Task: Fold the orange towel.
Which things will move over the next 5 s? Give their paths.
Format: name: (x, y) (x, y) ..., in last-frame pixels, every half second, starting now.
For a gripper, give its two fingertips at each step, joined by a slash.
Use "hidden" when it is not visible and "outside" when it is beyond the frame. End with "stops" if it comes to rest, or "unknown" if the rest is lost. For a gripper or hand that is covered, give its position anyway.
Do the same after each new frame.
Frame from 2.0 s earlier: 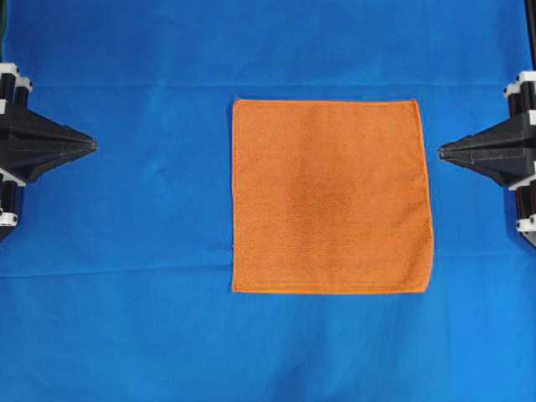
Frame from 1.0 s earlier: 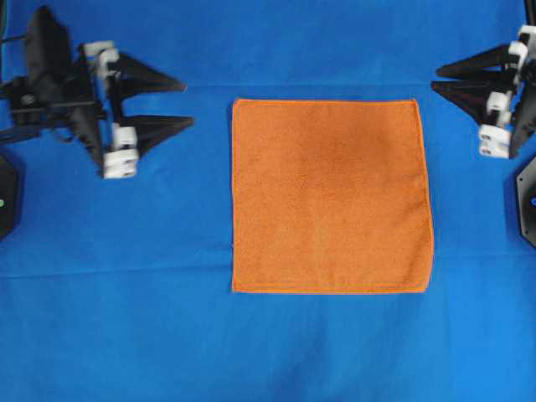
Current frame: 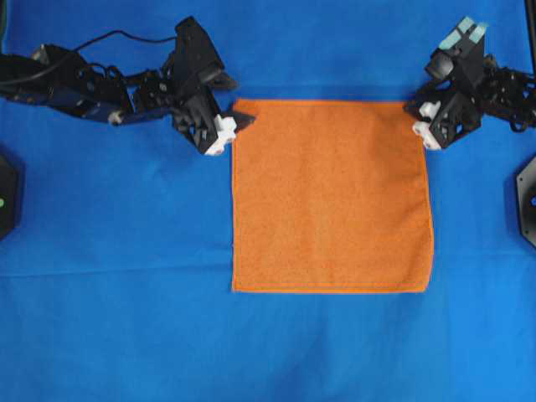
orange towel: (332, 197) (332, 198) (332, 195) (333, 200) (334, 220) (334, 234) (334, 237) (334, 240) stops
robot's left gripper: (240, 82)/(259, 120) (247, 111)/(249, 115) (249, 104)/(251, 108) (246, 107)/(248, 111) (246, 190)/(246, 194) (245, 261)/(244, 266) (244, 274)/(243, 279) (249, 257)/(241, 294) (257, 206)/(256, 242) (255, 177)/(257, 210) (248, 180)/(251, 212)
robot's right gripper: (400, 112)/(425, 83) (408, 103)/(416, 93) (410, 94)/(419, 83) (416, 102)/(424, 91) (421, 183)/(425, 170) (434, 255)/(434, 240) (427, 267)/(427, 252) (425, 292)/(422, 244) (414, 232)/(418, 187) (408, 209)/(419, 169) (412, 214)/(422, 177)

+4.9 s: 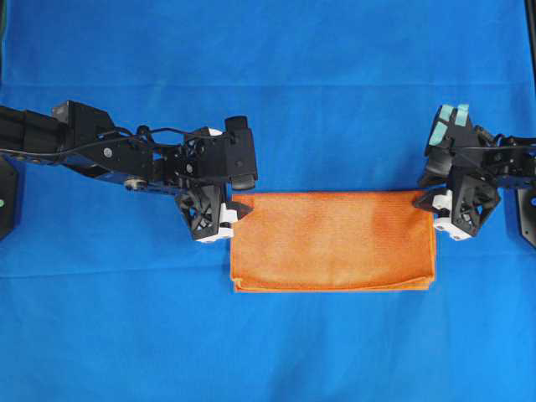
orange towel: (333, 241) (332, 242) (332, 243) (338, 221) (348, 198) (348, 178) (339, 164) (379, 168) (365, 173) (346, 175) (327, 178)
robot's left gripper: (250, 180)/(253, 212) (247, 197)/(248, 204) (250, 196)/(251, 200) (243, 202)/(243, 206) (261, 216)/(260, 221) (328, 262)/(326, 267) (358, 266)/(356, 271) (416, 271)/(415, 276) (371, 268)/(369, 273) (303, 263)/(302, 267) (309, 252)/(296, 299)
robot's right gripper: (411, 212)/(421, 175) (419, 214)/(422, 199) (419, 215)/(421, 200) (439, 206)/(438, 188) (424, 155)/(427, 138) (390, 70)/(398, 54) (332, 42)/(340, 26) (369, 51)/(377, 34) (350, 61)/(357, 46) (308, 69)/(314, 54) (298, 90)/(315, 47)

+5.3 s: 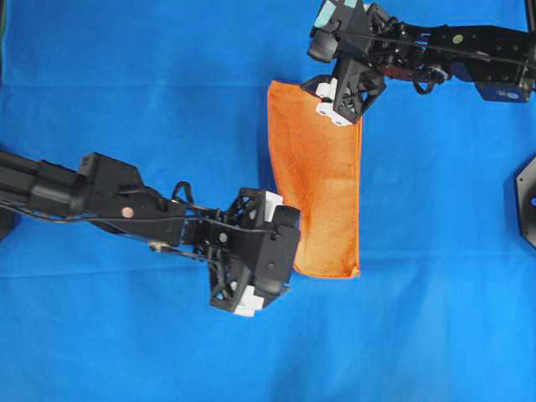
orange towel: (317, 179) (312, 180) (311, 180) (311, 180) (312, 179) (312, 178) (313, 178) (313, 178) (314, 175) (315, 188) (315, 211)
robot's left gripper: (302, 240)/(288, 294) (252, 215)/(237, 273) (214, 142)/(211, 203) (200, 131)/(199, 191) (247, 82)/(258, 136) (267, 65)/(282, 109) (272, 84)/(277, 96) (277, 94)/(278, 99) (273, 83)/(275, 88) (274, 98)/(275, 103) (270, 198)/(270, 203)
robot's right gripper: (298, 91)/(316, 45) (349, 91)/(369, 41) (410, 149)/(422, 94) (410, 155)/(421, 101) (372, 109)/(394, 66) (346, 105)/(369, 68) (352, 104)/(363, 86) (353, 101)/(361, 89) (357, 89)/(365, 76) (356, 103)/(363, 88) (359, 194)/(363, 177)

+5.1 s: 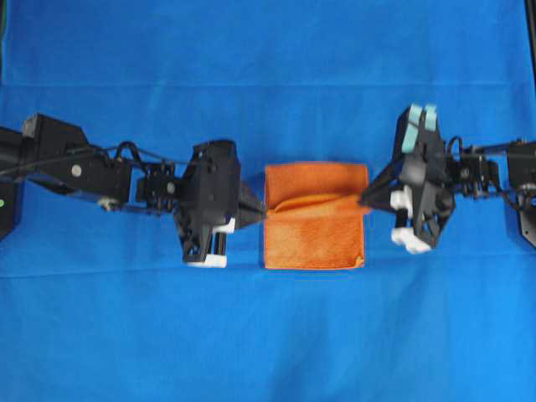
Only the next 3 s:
robot's left gripper: (267, 214)/(267, 219) (266, 237)/(265, 242) (271, 223)/(266, 258) (262, 227)/(254, 266) (191, 202)/(181, 246) (112, 181)/(101, 227) (85, 169)/(76, 212)
robot's right gripper: (359, 207)/(362, 190) (358, 239)/(360, 223) (351, 255)/(354, 227) (351, 278)/(352, 229) (412, 246)/(405, 189) (459, 218)/(452, 161) (458, 211)/(454, 157)

